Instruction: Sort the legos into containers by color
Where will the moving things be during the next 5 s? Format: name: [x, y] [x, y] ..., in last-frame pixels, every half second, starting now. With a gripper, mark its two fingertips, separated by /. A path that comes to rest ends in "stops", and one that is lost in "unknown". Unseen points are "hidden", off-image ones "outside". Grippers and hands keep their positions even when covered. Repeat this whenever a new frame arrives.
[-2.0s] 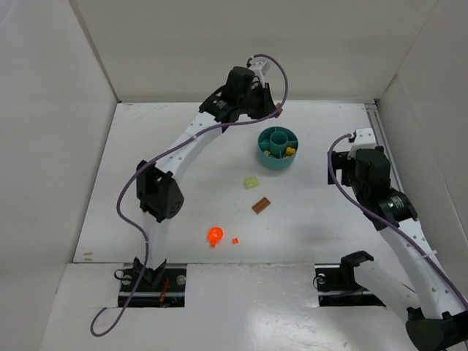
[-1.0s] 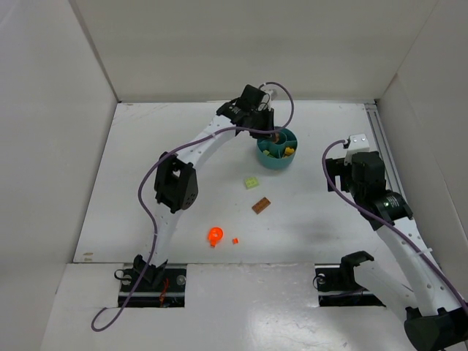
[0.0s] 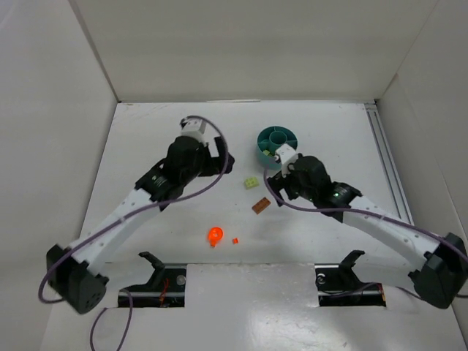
light green lego brick: [252, 183] hidden hidden hidden hidden hidden hidden hidden hidden hidden [271, 144]
robot's left gripper: [208, 160]/[234, 159] [182, 198]/[204, 187] [185, 198]/[206, 188] [186, 196]/[208, 187] [186, 197]/[208, 187] [187, 199]/[209, 189] stops
robot's right gripper: [271, 190]/[290, 175] [237, 191]/[255, 179] [243, 191]/[250, 173] [249, 189]/[253, 174] [247, 184]/[248, 177] [260, 148]/[265, 142] [272, 145]/[279, 140] [268, 151]/[275, 146] stops

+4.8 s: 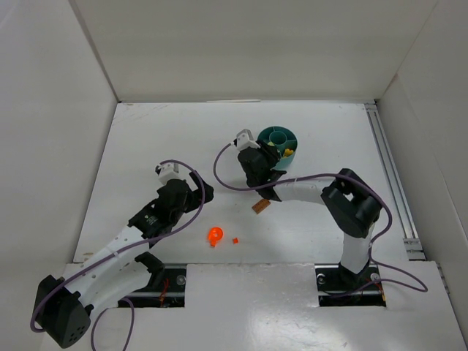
light green lego brick: [271, 144] [271, 143] [269, 139] hidden hidden hidden [271, 154] stops
flat brown lego plate: [261, 205] [261, 205] [261, 205] [261, 205] [261, 205] [261, 205] [261, 205] hidden hidden hidden [273, 199]
robot's left gripper: [190, 197]/[212, 188] [190, 197]/[213, 187] [191, 196]/[214, 187] [192, 195]/[214, 186] [191, 195]/[214, 187] [192, 194]/[215, 187] [232, 196]/[256, 203] [258, 197]/[273, 209] [258, 201]/[269, 209] [259, 205]/[265, 208] [263, 202]/[268, 207]
robot's right gripper: [269, 151]/[274, 147] [269, 150]/[275, 147] [266, 143]/[273, 139] [265, 143]/[272, 139] [262, 145]/[274, 139] [260, 149]/[279, 138] [297, 153]/[324, 146] [317, 179]/[343, 173] [318, 181]/[344, 174] [322, 184]/[349, 177] [303, 193]/[325, 182]

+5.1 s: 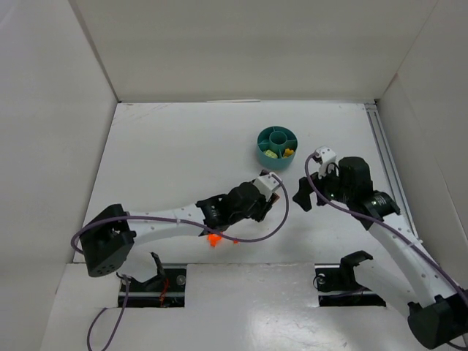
flat brown lego plate: [273, 199] [271, 199] [270, 197] [268, 193] [268, 191] [275, 182] [280, 145] [281, 134] [280, 137] hidden [279, 142]
robot's left gripper: [265, 200]/[271, 205] [263, 200]/[268, 206] [264, 198]/[269, 204] [264, 197]/[269, 202] [263, 194]/[269, 200] [242, 187]/[266, 202] [213, 196]/[237, 193] [207, 202]/[231, 197] [204, 212]/[228, 207] [201, 232]/[220, 224] [203, 238]/[212, 234]
robot's right gripper: [293, 197]/[311, 185] [279, 195]/[287, 187] [276, 192]/[283, 185] [268, 197]/[272, 192] [270, 191]/[271, 189] [277, 179]/[279, 177] [281, 140]/[283, 138] [280, 130]/[282, 129] [276, 133]/[285, 128] [280, 141]/[292, 133] [290, 165]/[303, 157]

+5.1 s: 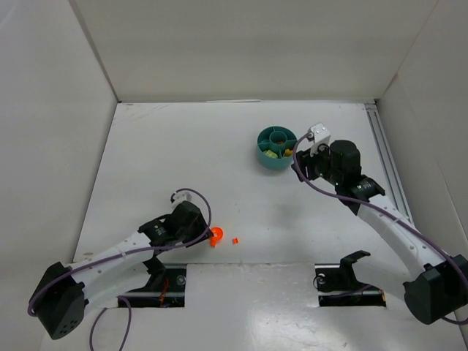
round orange lego piece: [215, 234] [215, 233] [218, 230] [229, 190] [250, 138] [266, 124] [267, 127] [266, 135] stops
robot's left gripper: [203, 237]/[211, 234] [206, 232]/[211, 230] [214, 229]/[215, 229] [225, 189]/[225, 189] [246, 134]/[246, 134] [258, 120]/[259, 120] [261, 125]/[261, 125] [258, 128]/[264, 130] [253, 123]/[263, 126] [262, 122]/[264, 122] [266, 127]/[267, 128]
robot's right gripper: [291, 165]/[304, 157] [297, 170]/[310, 164] [303, 172]/[317, 166] [313, 177]/[337, 170] [323, 177]/[350, 172] [326, 177]/[354, 173] stops

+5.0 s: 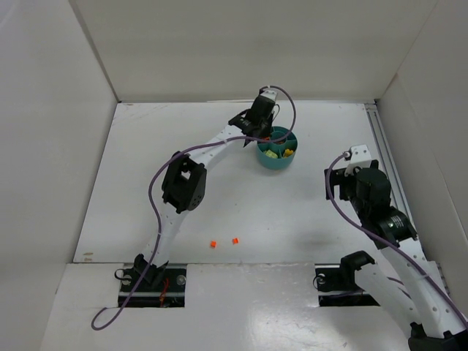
robot's left gripper: [266, 130]/[267, 130] [264, 127]/[265, 127] [205, 153]/[233, 149] [186, 205]/[210, 195] [187, 207]/[211, 197] [188, 208]/[212, 198] [188, 208]/[213, 198] [190, 209]/[214, 200] [190, 209]/[215, 200] [190, 209]/[215, 200] [194, 205]/[218, 197]
robot's right gripper: [328, 179]/[356, 174] [326, 180]/[354, 173] [266, 213]/[278, 191] [240, 254]/[243, 232] [234, 248]/[236, 233] [231, 239]/[232, 237] [235, 233]/[236, 230] [277, 225]/[290, 218] [281, 223]/[291, 220] [283, 222]/[286, 221] [279, 177]/[282, 176]

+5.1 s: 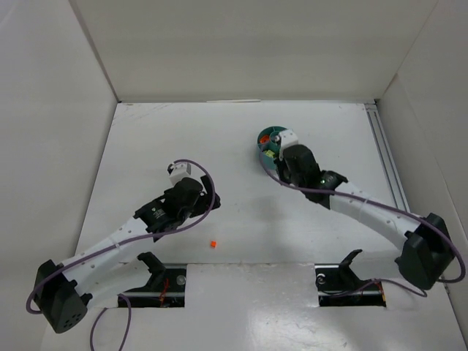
robot's left gripper: [194, 205]/[218, 197] [199, 194]/[224, 188] [201, 193]/[227, 189] [201, 198]/[226, 192] [207, 224]/[229, 219] [207, 249]/[223, 245] [214, 247]/[217, 246] [229, 223]/[232, 223] [252, 133]/[255, 132] [260, 128]/[263, 128] [267, 130]/[270, 130]
robot's right gripper: [278, 170]/[281, 169] [263, 121]/[266, 119] [266, 127]/[268, 125] [265, 134]/[272, 128] [278, 134]/[291, 125] [295, 170]/[310, 162] [302, 177]/[318, 170] [309, 177]/[326, 170] [326, 176]/[346, 173] [333, 178]/[354, 176] [333, 179]/[354, 177]

